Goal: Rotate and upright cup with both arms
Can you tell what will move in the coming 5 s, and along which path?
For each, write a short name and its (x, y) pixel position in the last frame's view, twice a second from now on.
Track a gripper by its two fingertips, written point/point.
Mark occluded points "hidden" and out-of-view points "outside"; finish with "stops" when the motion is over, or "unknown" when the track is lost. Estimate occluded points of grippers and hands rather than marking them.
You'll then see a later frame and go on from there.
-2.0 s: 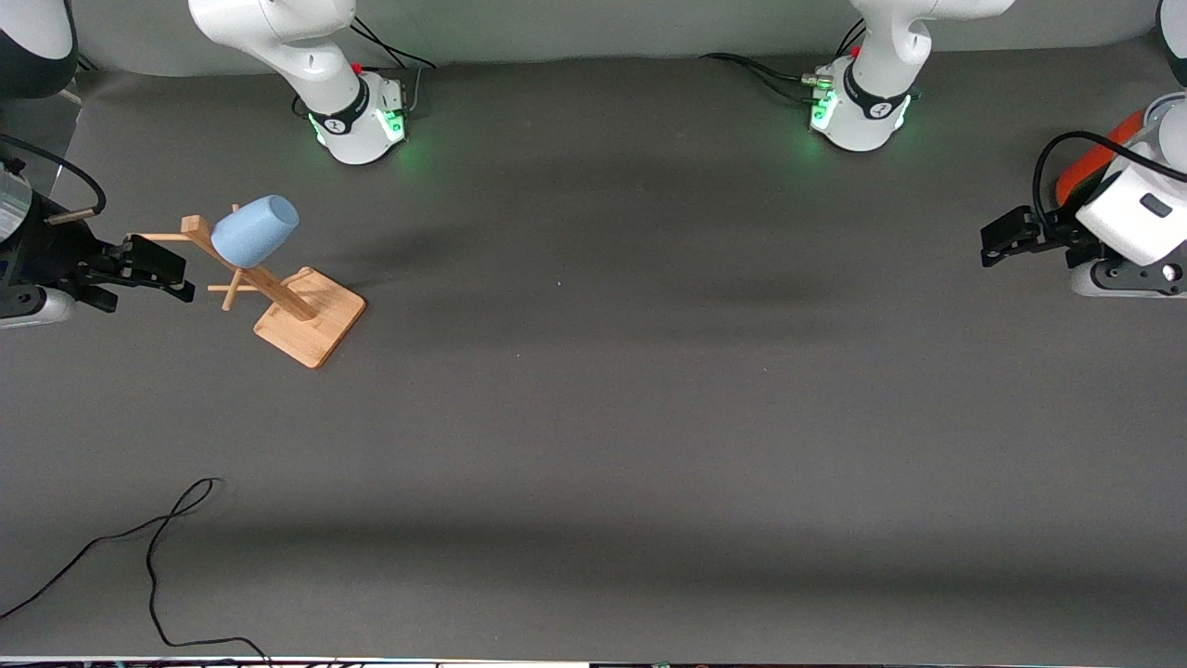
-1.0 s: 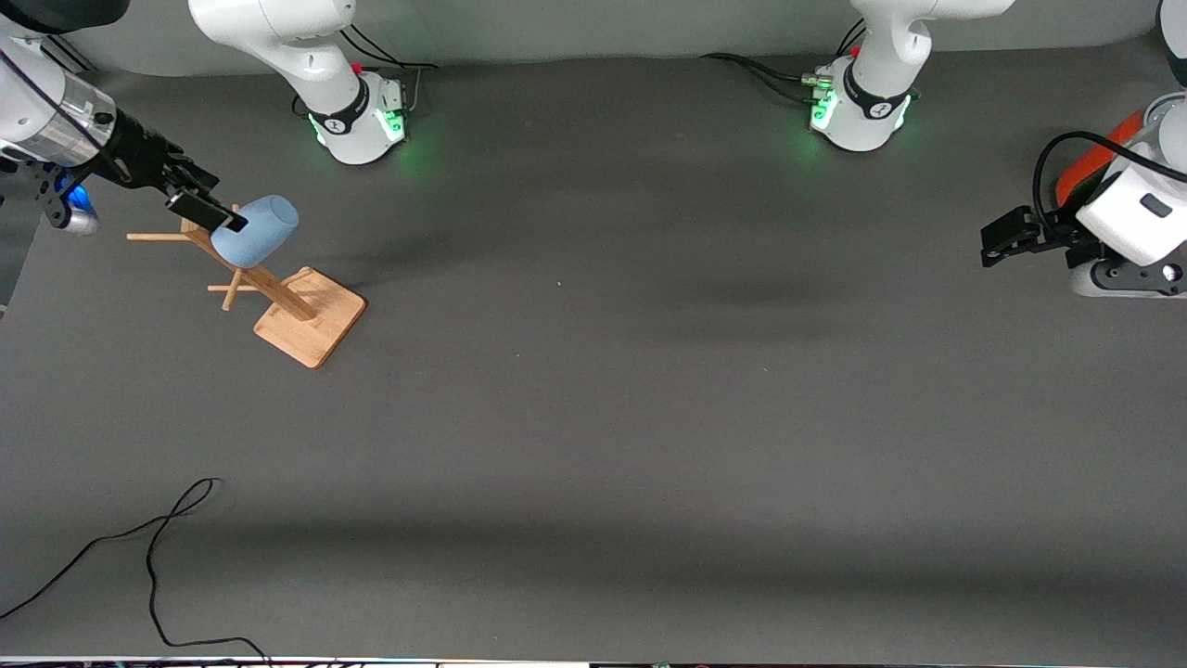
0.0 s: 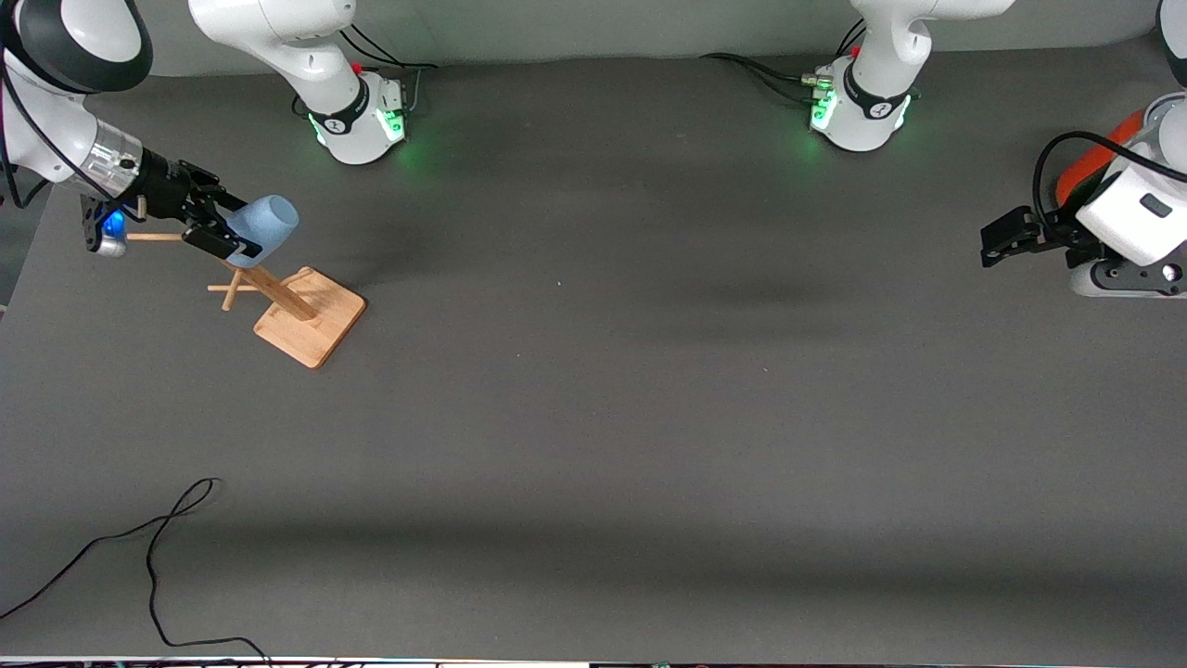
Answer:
light blue cup: (254, 230) (258, 235) (260, 230) (277, 208) (363, 177) (503, 185) (586, 243) (609, 269) (612, 279) (613, 285) (614, 290)
robot's right gripper: (247, 211)/(259, 251) (260, 218)/(268, 252) (260, 215)/(268, 248) (269, 193)/(274, 230) (354, 150)/(363, 186) (503, 163)/(519, 201) (590, 232)/(602, 269) (605, 255)/(616, 289) (606, 255)/(619, 295) (619, 241)/(635, 285) (564, 241)/(594, 289)

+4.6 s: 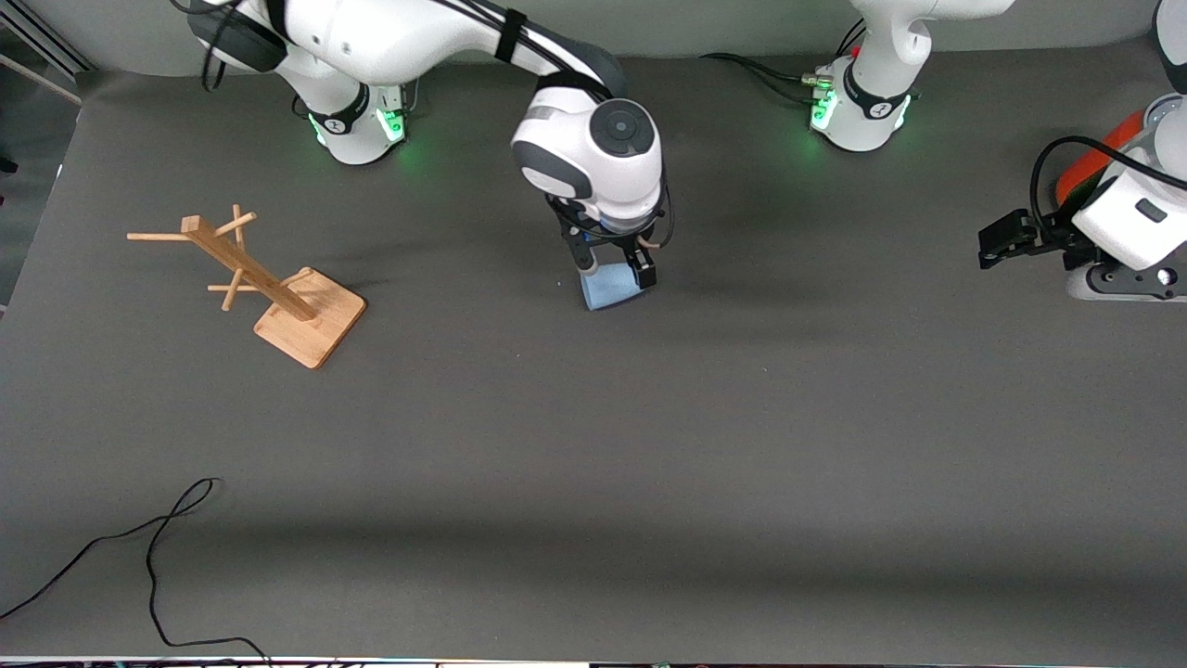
light blue cup: (614, 286) (614, 291) (615, 292) (616, 293) (616, 293) (616, 293) (616, 293) (613, 290) (609, 285) (645, 279) (657, 297)
robot's left gripper: (986, 261)/(1063, 263) (959, 260)/(1035, 260) (799, 257)/(870, 248) (650, 278)/(710, 256) (584, 287)/(630, 261) (589, 293)/(628, 270) (595, 298)/(632, 275) (617, 288)/(635, 275) (624, 271)/(626, 269) (661, 268)/(664, 266) (685, 286)/(688, 285)
robot's right gripper: (620, 236)/(639, 281) (533, 242)/(568, 290) (367, 246)/(414, 285) (208, 252)/(262, 269) (150, 248)/(209, 257) (158, 259)/(217, 267) stops

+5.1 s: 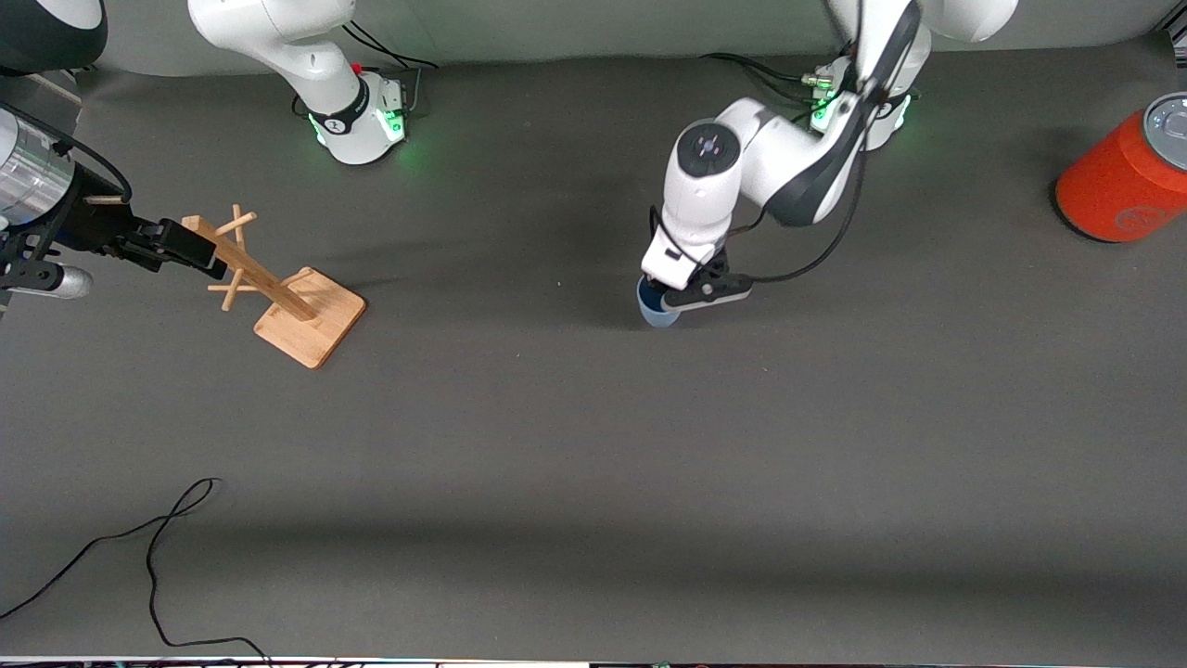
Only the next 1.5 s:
robot's left gripper: (680, 295)/(683, 294) (664, 309)/(667, 308) (648, 301)/(685, 293) (729, 236)/(794, 225)

